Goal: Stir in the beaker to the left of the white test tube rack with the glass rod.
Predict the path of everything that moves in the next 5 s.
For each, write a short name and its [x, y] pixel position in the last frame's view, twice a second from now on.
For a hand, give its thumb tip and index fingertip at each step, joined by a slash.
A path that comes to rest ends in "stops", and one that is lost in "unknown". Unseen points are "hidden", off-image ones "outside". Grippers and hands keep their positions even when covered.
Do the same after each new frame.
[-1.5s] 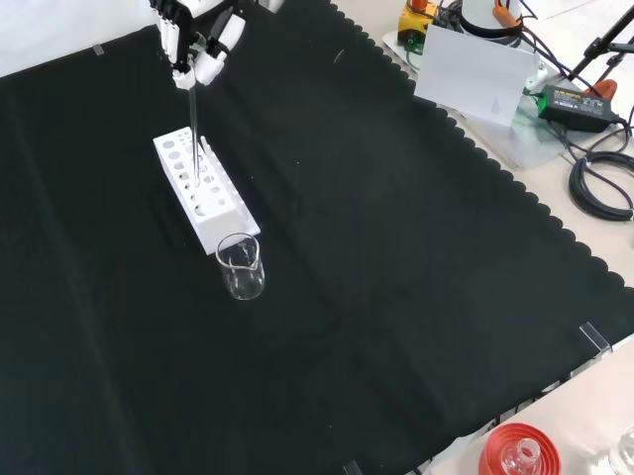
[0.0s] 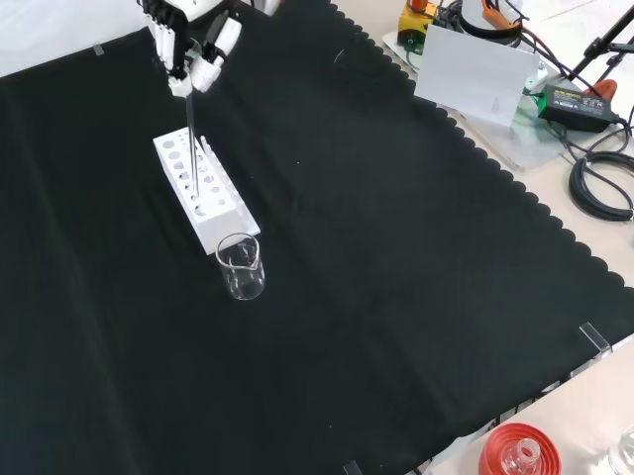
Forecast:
glass rod: [191, 129] [197, 144] [207, 151] [217, 150] [229, 169] [235, 179] [234, 191] [234, 204] [235, 212] [226, 217] [213, 212]
white robot hand: [198, 85]/[182, 90] [208, 101]/[191, 107] [218, 107]/[201, 114] [227, 107]/[211, 114] [240, 123]/[224, 132] [246, 135]/[230, 144] [242, 151]/[227, 161] [237, 166]/[224, 176] [239, 176]/[226, 186] [230, 182]/[216, 192] [216, 177]/[202, 188]

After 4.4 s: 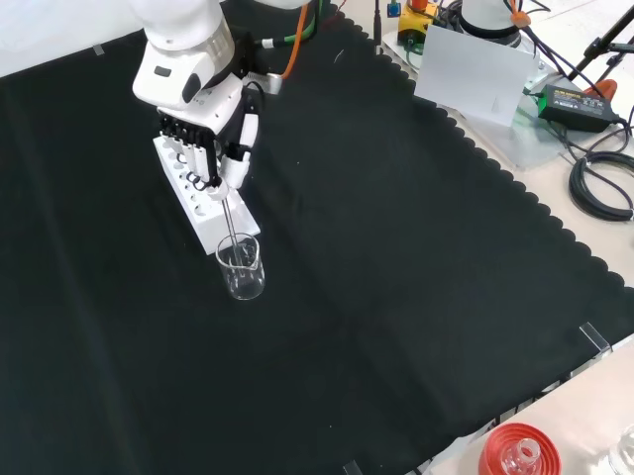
glass rod: [229, 218] [215, 213] [222, 214] [227, 223] [214, 222] [213, 220] [222, 221] [214, 225] [213, 214] [218, 217] [225, 224]
white robot hand: [233, 183]/[219, 193] [219, 178]/[205, 189] [226, 179]/[212, 190] [230, 186]/[216, 197] [216, 186]/[202, 197] [214, 184]/[200, 195] [224, 185]/[210, 196] [214, 190]/[201, 201] [213, 180]/[200, 191] [220, 183]/[206, 194] [228, 190]/[214, 201]

